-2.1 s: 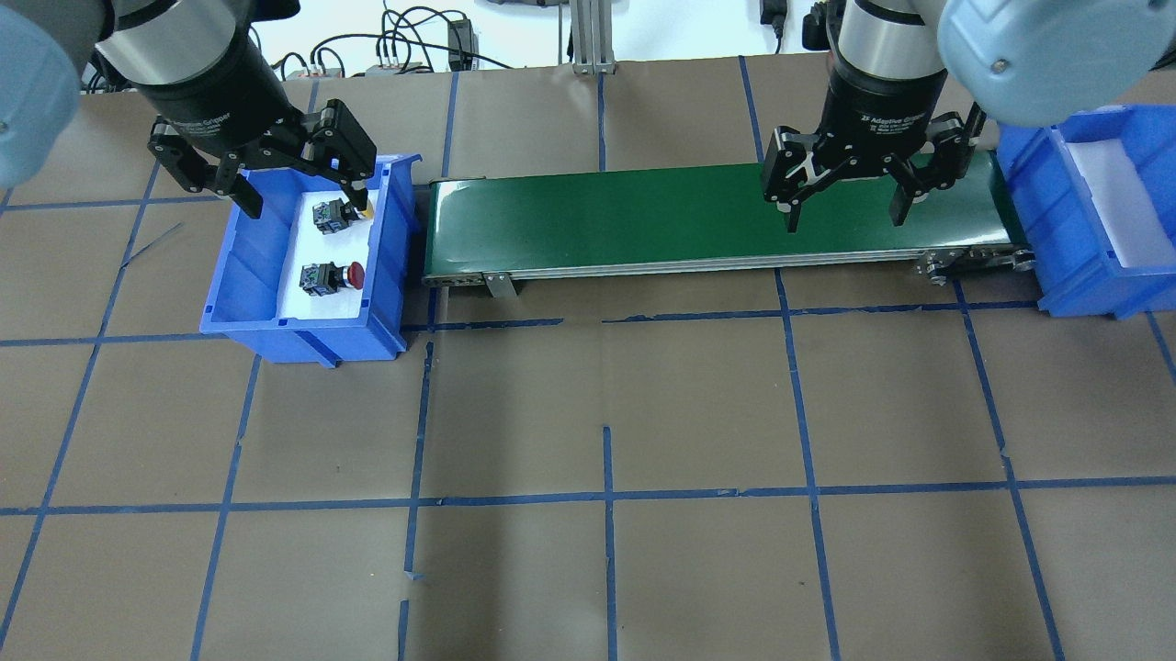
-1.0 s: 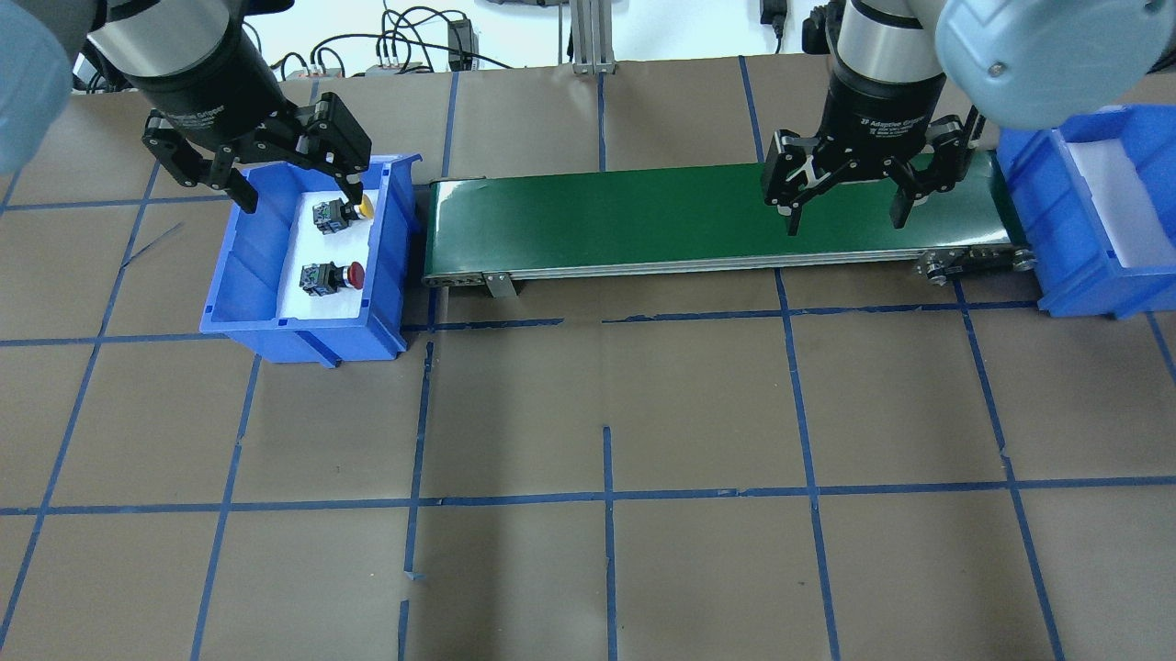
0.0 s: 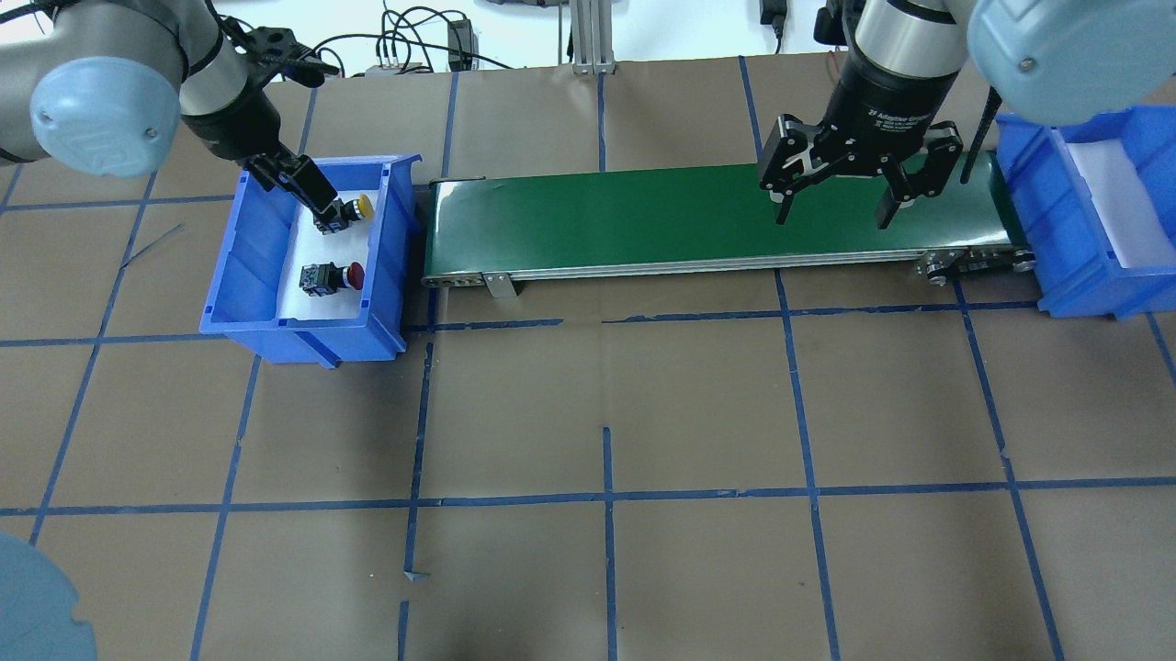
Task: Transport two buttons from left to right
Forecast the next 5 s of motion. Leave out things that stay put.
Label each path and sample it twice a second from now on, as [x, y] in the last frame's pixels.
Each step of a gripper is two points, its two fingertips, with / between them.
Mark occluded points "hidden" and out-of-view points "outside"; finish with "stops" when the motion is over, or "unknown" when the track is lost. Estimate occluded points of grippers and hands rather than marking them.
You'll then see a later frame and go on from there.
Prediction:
red push button: [331, 277] [331, 277] [331, 277] [323, 265] [316, 254] [302, 228] [354, 195] [441, 199] [498, 209] [508, 214] [518, 220]
robot's left gripper: [274, 186]/[327, 215] [302, 209]/[331, 252] [311, 242]/[329, 285] [321, 254]/[336, 293] [320, 254]/[328, 272] [288, 226]/[301, 244] [340, 182]/[364, 193] [444, 198]/[471, 199] [489, 208]/[516, 205] [498, 217]/[524, 212] [496, 223]/[531, 215]

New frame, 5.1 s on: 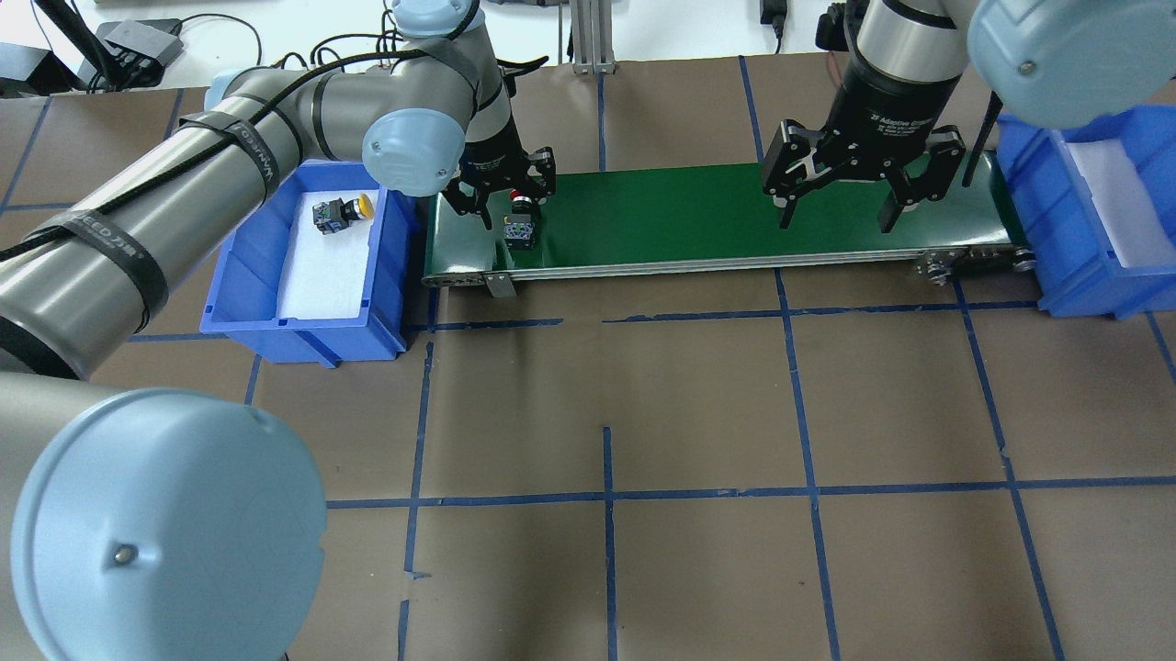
red push button: [520, 220] [531, 219] [540, 218] [549, 217] [558, 217] [567, 216] [577, 215] [586, 215] [596, 214] [606, 213] [614, 213]
yellow push button: [342, 213] [342, 213] [342, 213] [342, 213] [342, 213] [342, 213] [342, 213] [342, 213] [333, 205] [309, 184] [369, 177]
robot's left gripper: [492, 221]/[533, 212] [448, 197]/[517, 187] [359, 180]/[428, 184] [295, 151]/[348, 179] [297, 158]/[323, 202] [316, 162]/[329, 212] [326, 177]/[337, 223] [331, 189]/[341, 229] [327, 203]/[333, 223] [298, 183]/[316, 200] [362, 175]/[389, 184]

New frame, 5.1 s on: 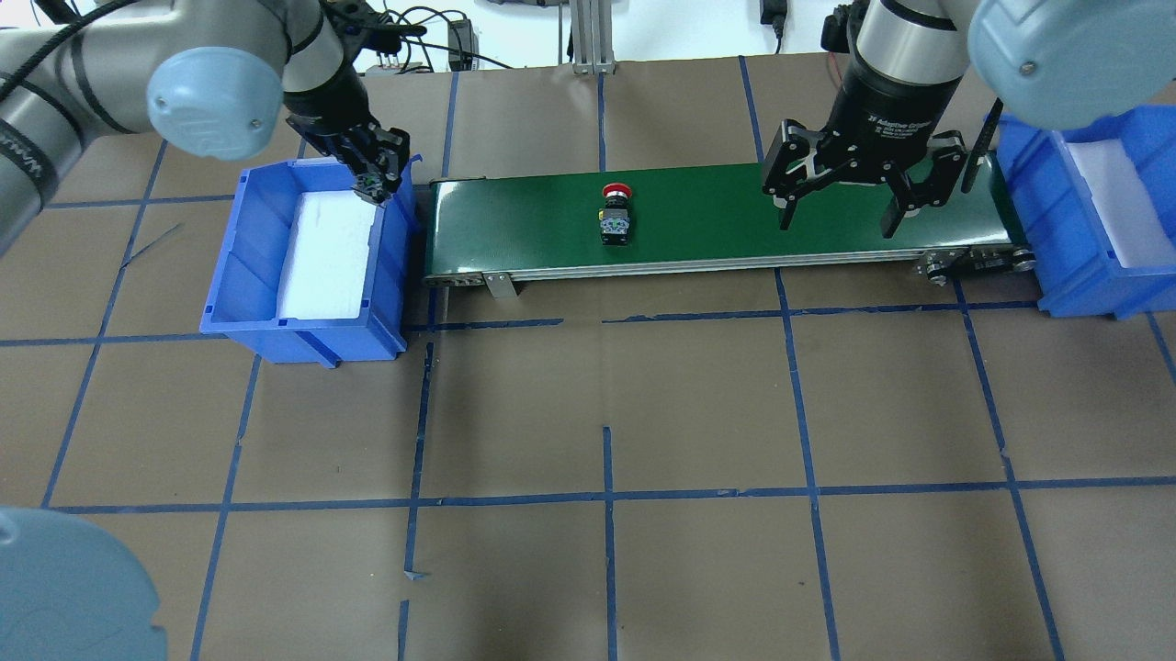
red push button: [616, 213] [627, 213] [636, 212] [645, 211] [656, 211] [665, 211] [674, 210] [682, 209] [689, 209] [700, 208] [713, 207]
yellow push button: [379, 176] [462, 197] [476, 208] [482, 214] [494, 212] [505, 209] [514, 209] [521, 209] [528, 208] [538, 207] [551, 207]
robot's left gripper: [380, 178]/[407, 185] [451, 205]/[480, 205] [461, 209]/[488, 209] [452, 211]/[496, 209] [416, 201]/[488, 197] [330, 256]/[427, 251] [299, 283]/[398, 275] [317, 256]/[408, 250] [326, 222]/[416, 218] [319, 221]/[416, 217] [311, 223]/[405, 217]
robot's right gripper: [788, 223]/[882, 231] [788, 223]/[882, 231] [788, 224]/[882, 232] [789, 224]/[882, 232] [789, 223]/[883, 231] [789, 223]/[882, 231] [789, 223]/[883, 231] [793, 215]/[887, 222] [792, 201]/[885, 207] [789, 182]/[878, 187] [771, 186]/[851, 190]

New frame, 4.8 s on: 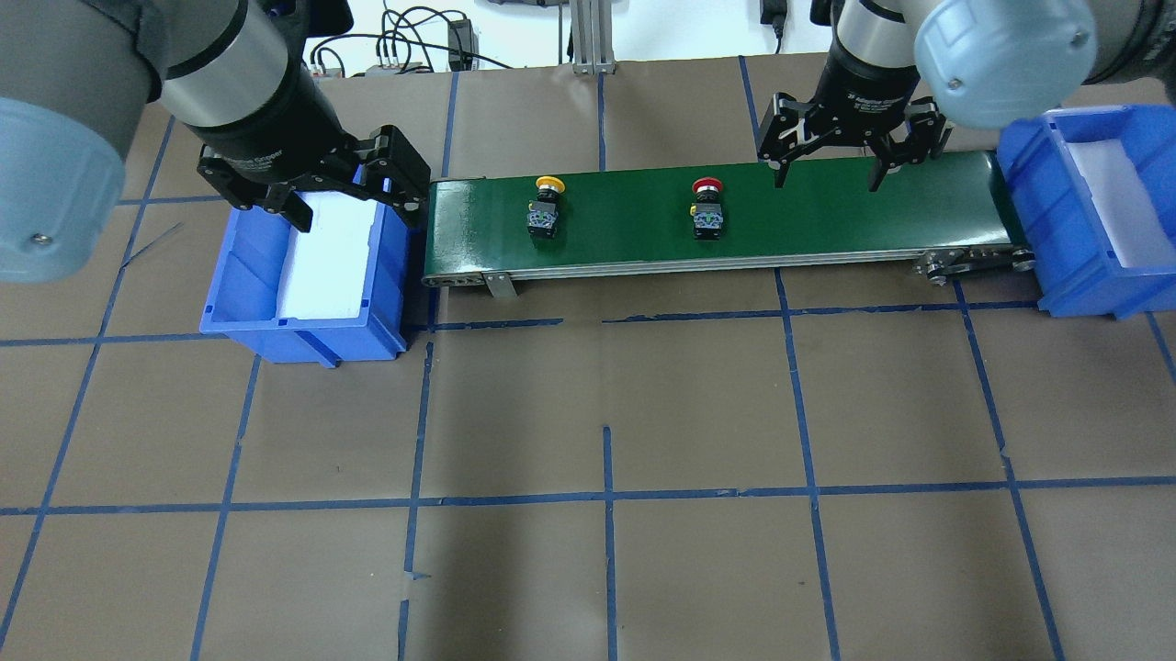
red push button: [707, 207] [720, 207] [732, 207] [741, 206] [748, 206] [758, 206] [773, 204] [809, 176] [917, 151] [1047, 149] [1121, 155]
yellow push button: [546, 207] [558, 206] [568, 206] [578, 206] [583, 206] [593, 206] [604, 204] [615, 204] [624, 203] [634, 202] [643, 202]
robot's left gripper: [312, 222]/[409, 217] [310, 218]/[401, 211] [301, 202]/[388, 194] [288, 218]/[381, 211] [281, 219]/[378, 212] [279, 223]/[379, 217] [264, 212]/[367, 206] [265, 219]/[368, 212] [269, 221]/[372, 215] [273, 227]/[375, 221] [278, 226]/[378, 220]
robot's right gripper: [780, 181]/[863, 184] [759, 197]/[833, 200] [745, 206]/[814, 210] [741, 210]/[809, 214] [737, 214]/[804, 217] [731, 219]/[796, 222] [756, 220]/[791, 221] [788, 192]/[819, 192] [893, 164]/[927, 161] [1037, 161]/[1072, 155] [1142, 178]/outside

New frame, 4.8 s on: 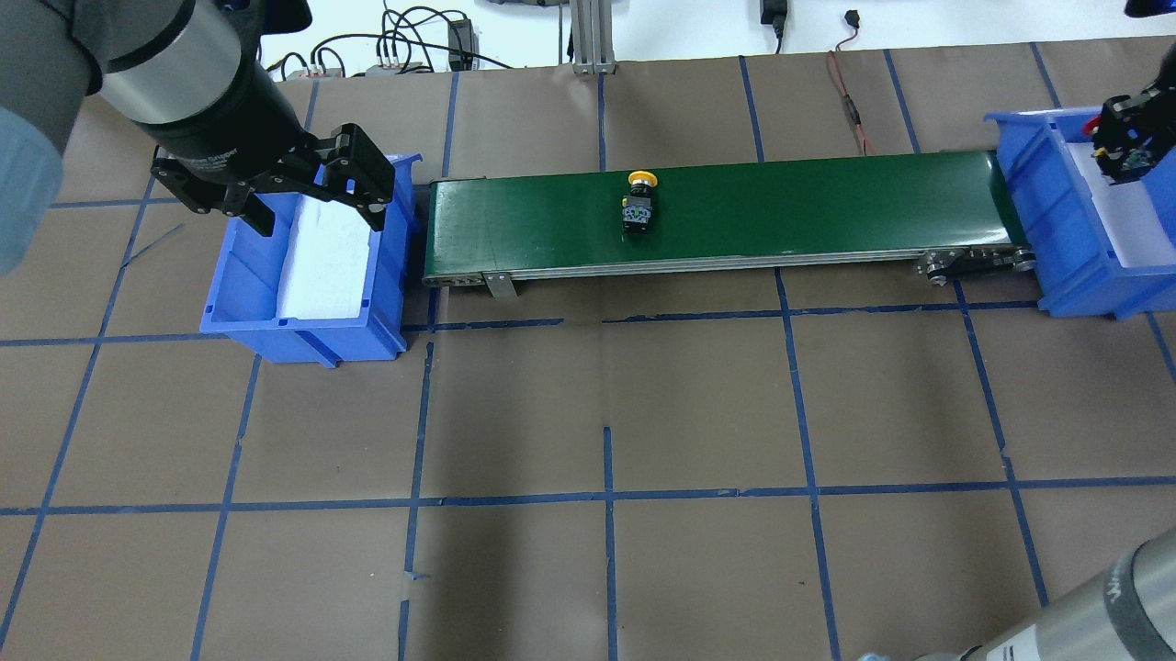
red push button: [1115, 149] [1130, 165] [1123, 183] [1111, 208] [1110, 211] [1110, 211] [1110, 211] [1110, 211] hidden hidden hidden
yellow push button: [639, 202] [649, 202] [659, 201] [670, 200] [679, 199] [690, 198] [700, 198] [710, 198] [719, 196] [728, 196] [737, 190]
robot's left gripper: [278, 227]/[379, 222] [272, 215]/[372, 210] [270, 204]/[370, 200] [268, 207]/[369, 203] [268, 208]/[369, 204] [264, 209]/[365, 205] [271, 207]/[371, 203] [266, 203]/[368, 199] stops
robot's right gripper: [1125, 170]/[1160, 165] [1127, 182]/[1158, 179] [1116, 199]/[1146, 196] [1117, 206]/[1148, 204] [1114, 195]/outside [1068, 154]/[1137, 147] [892, 141]/[964, 132] [767, 163]/[838, 154] [704, 182]/[772, 175] [703, 212]/[769, 206] [716, 216]/[757, 212]

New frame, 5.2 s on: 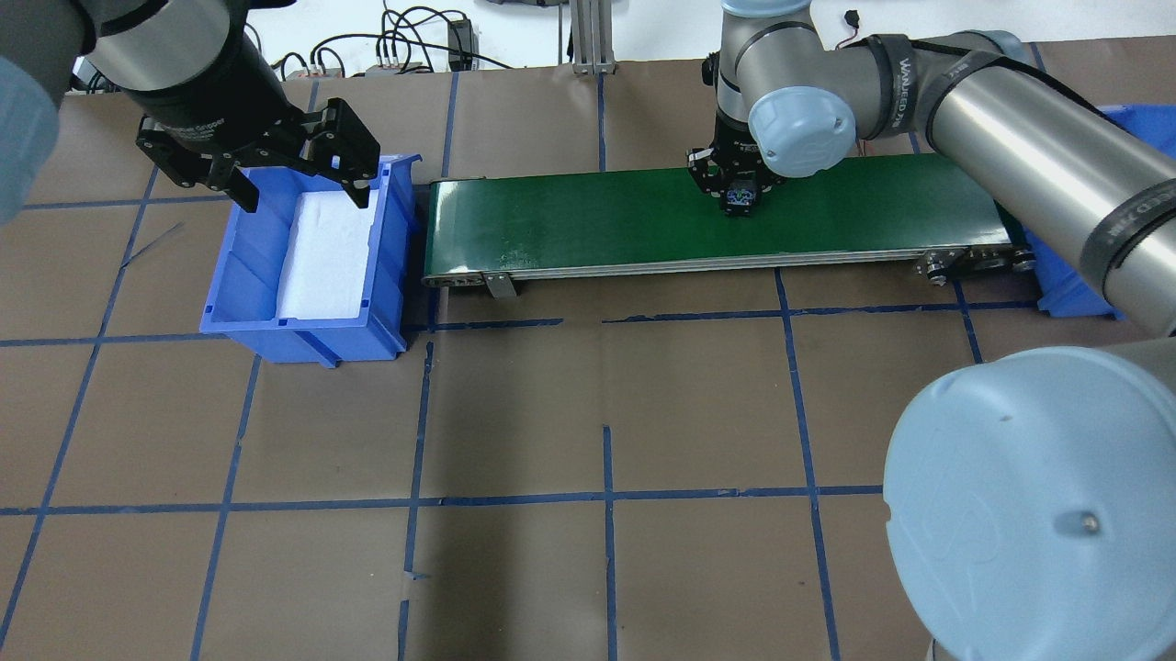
yellow push button: [741, 185] [856, 135] [972, 85] [1064, 85] [1104, 113] [1098, 138] [1089, 155] [1084, 164] stops
robot's right gripper: [726, 205]/[755, 202] [759, 151]/[790, 147] [934, 93]/[967, 86] [1079, 95]/[1111, 88] [1108, 127]/[1137, 122] [1102, 156]/[1128, 152] [1084, 172]/[1109, 168] [1084, 173]/[1110, 170] [1088, 157]/[1141, 149] [1063, 121]/[1128, 111] [920, 115]/[999, 105]

